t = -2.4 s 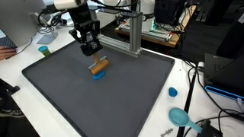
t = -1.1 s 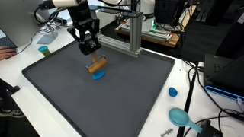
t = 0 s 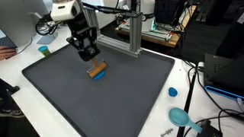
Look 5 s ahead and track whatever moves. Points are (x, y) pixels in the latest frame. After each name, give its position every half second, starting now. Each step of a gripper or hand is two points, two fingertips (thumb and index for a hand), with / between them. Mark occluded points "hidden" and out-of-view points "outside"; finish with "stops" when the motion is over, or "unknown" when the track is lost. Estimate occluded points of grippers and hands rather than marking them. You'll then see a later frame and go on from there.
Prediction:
wooden roller: (96, 68) (98, 66) (97, 67) (98, 68) (98, 68) (98, 68) (98, 69) (99, 70) (100, 71) (104, 73) (103, 73)
gripper: (87, 54)/(93, 49) (89, 51)/(96, 47) (88, 50)/(95, 46) (90, 53)/(96, 49) (89, 53)/(96, 49) (90, 54)/(97, 50) (90, 55)/(97, 50) (90, 56)/(97, 51) (90, 56)/(97, 52) (94, 59)/(100, 54) (97, 56)/(104, 52)

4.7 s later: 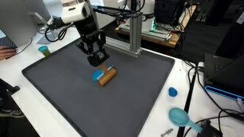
wooden roller: (106, 74) (102, 72) (98, 69) (97, 68) (95, 66) (96, 61) (101, 41) (109, 39) (116, 37) (116, 32) (115, 27)
human hand: (10, 47)/(16, 50) (10, 47)/(16, 50) (10, 47)/(16, 50) (10, 47)/(16, 50) (9, 47)/(15, 50) (5, 46)/(13, 49) outside outside outside outside outside
gripper: (96, 59)/(102, 54) (93, 54)/(101, 50) (90, 54)/(97, 50) (88, 54)/(96, 50) (87, 54)/(95, 50) (86, 47)/(95, 44) (97, 12)/(108, 13) (119, 18)/(129, 19) (114, 13)/(123, 15) outside outside

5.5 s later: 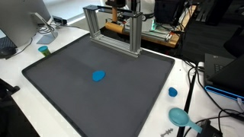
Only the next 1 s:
wooden roller: (115, 23) (117, 24) (120, 25)
gripper: outside (114, 0)/(120, 2) (116, 2)/(123, 4)

